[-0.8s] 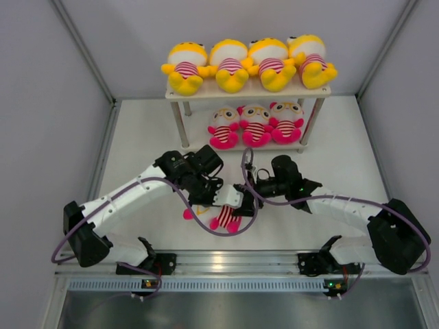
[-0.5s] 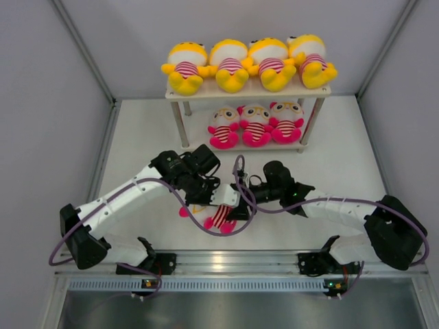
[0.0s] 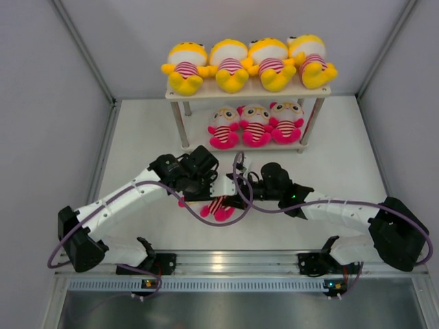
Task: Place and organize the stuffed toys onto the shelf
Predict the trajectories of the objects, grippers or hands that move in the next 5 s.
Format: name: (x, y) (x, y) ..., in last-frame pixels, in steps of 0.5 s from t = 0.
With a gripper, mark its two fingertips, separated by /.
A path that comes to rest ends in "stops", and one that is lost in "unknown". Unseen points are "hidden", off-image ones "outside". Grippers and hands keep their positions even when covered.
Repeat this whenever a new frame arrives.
pink striped panda plush: (205, 203) (206, 174) (207, 146) (199, 127) stops
robot's left gripper: (198, 186)/(198, 197) (160, 169)/(171, 192) (126, 171)/(149, 187) (126, 174)/(150, 188) (129, 174)/(152, 188) (130, 174)/(153, 188) (131, 174)/(153, 188) (131, 174)/(154, 188) (133, 181)/(155, 194) (132, 188)/(154, 200) (133, 190)/(155, 201)
robot's right gripper: (222, 202)/(223, 201) (226, 193)/(227, 192) (216, 158)/(217, 158) (200, 138)/(202, 138) (199, 132)/(200, 132) (204, 133)/(205, 133) (198, 132)/(210, 133) (196, 127)/(214, 125) (238, 158)/(260, 154) (323, 162)/(346, 176) (324, 166)/(346, 181)

